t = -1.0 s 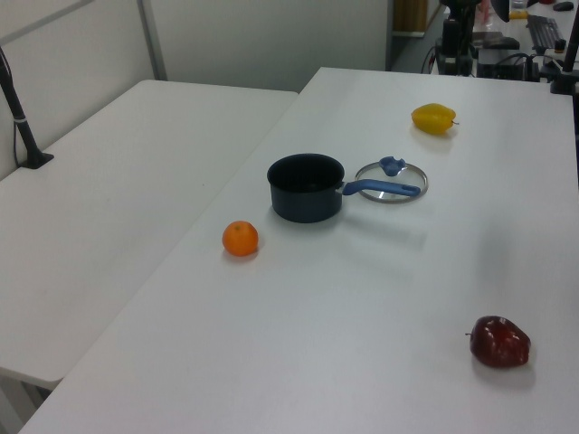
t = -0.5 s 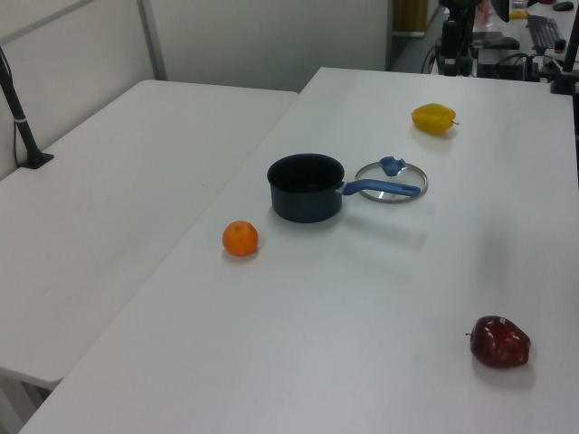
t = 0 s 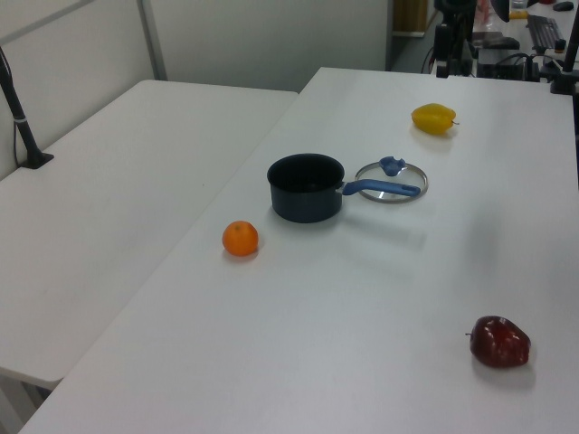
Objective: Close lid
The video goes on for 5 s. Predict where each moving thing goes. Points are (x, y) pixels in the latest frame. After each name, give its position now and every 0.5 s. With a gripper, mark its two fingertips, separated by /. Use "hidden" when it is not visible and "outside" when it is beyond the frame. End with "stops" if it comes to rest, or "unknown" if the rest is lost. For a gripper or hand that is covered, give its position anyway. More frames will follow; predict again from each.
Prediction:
glass lid with blue knob: (391, 180) (391, 180) (391, 180) (391, 180) (391, 180) (389, 177) (370, 147) (338, 139) (311, 161) (306, 168) (307, 169)
gripper: (456, 59)/(443, 77) (444, 104)/(431, 123) (408, 145)/(395, 164) (397, 156)/(385, 174) (400, 161)/(387, 177) (396, 162)/(386, 173) (386, 123)/(373, 132) (340, 126)/(329, 137) (316, 145)/(305, 157) (313, 151)/(303, 163) (314, 151)/(304, 163)

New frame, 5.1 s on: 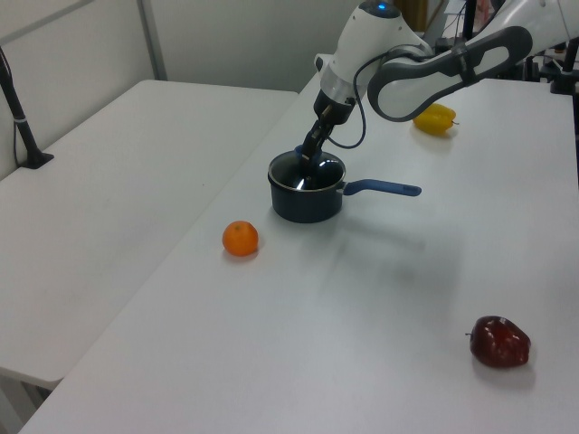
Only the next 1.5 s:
gripper: (314, 151)/(304, 164) (318, 144)/(302, 163) (351, 121)/(336, 140) (442, 79)/(428, 99)

